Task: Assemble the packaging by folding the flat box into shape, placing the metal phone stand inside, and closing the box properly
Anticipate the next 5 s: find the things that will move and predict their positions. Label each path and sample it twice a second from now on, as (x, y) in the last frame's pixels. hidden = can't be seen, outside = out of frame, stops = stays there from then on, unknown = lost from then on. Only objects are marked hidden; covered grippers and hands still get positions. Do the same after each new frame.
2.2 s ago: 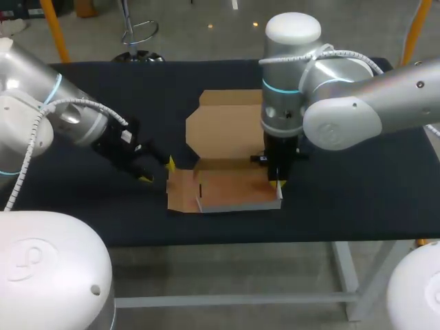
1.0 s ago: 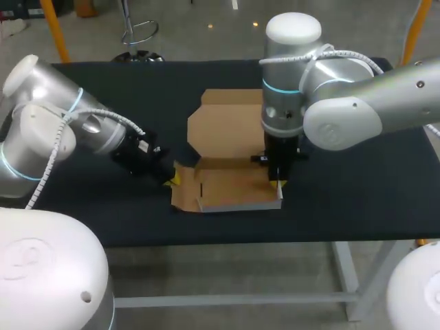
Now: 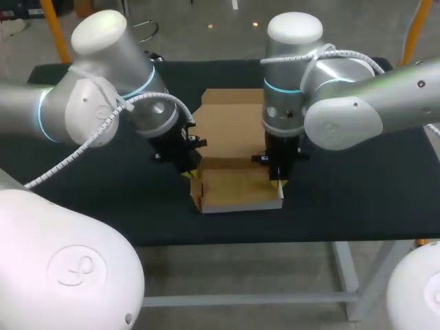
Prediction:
robot's left gripper: (191, 172) (178, 171) (155, 177) (153, 188) (158, 192) (168, 188) (177, 182) (182, 181) (187, 180) (195, 178) (198, 178)

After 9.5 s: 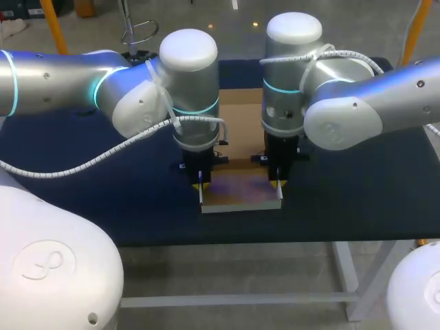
cardboard box: (237, 151) (236, 150) (235, 149) (235, 150) (233, 151) (231, 151) (228, 152) (226, 152) stops
robot's left gripper: (200, 184) (200, 185) (199, 185) (199, 185) (196, 186) (193, 186) (191, 186) (188, 187) (185, 185) stops
robot's right gripper: (280, 183) (280, 183) (276, 179) (283, 174) (296, 173) (299, 179) (324, 189) (334, 189) stops

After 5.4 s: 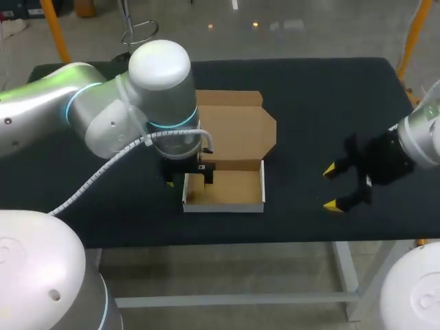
robot's left gripper: (189, 182) (185, 180) (167, 180) (144, 180) (121, 175) (106, 168) (99, 164) (97, 164) (93, 165) (88, 168) (82, 168)
robot's right gripper: (331, 188) (333, 186) (338, 182) (345, 184) (360, 189) (379, 182) (393, 171) (394, 169) (395, 167) stops

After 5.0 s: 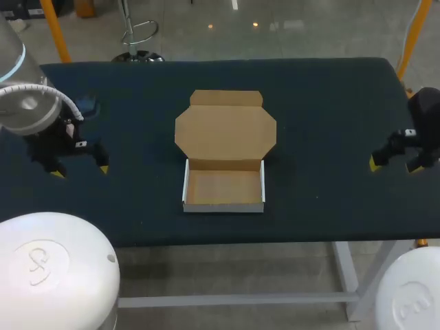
robot's left gripper: (82, 168) (80, 166) (83, 162) (84, 161) (77, 161) (79, 157) (76, 151) (79, 146) (81, 141) (82, 136) (82, 132)

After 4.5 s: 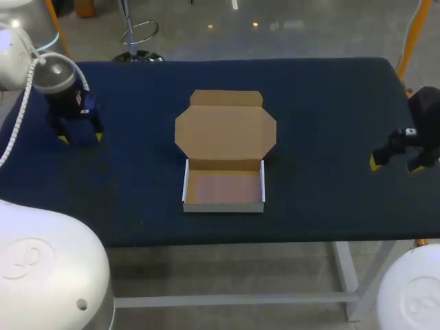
robot's left gripper: (82, 136) (82, 132) (83, 125) (83, 119) (82, 115) (82, 112) (82, 110) (82, 108) (84, 106) stops

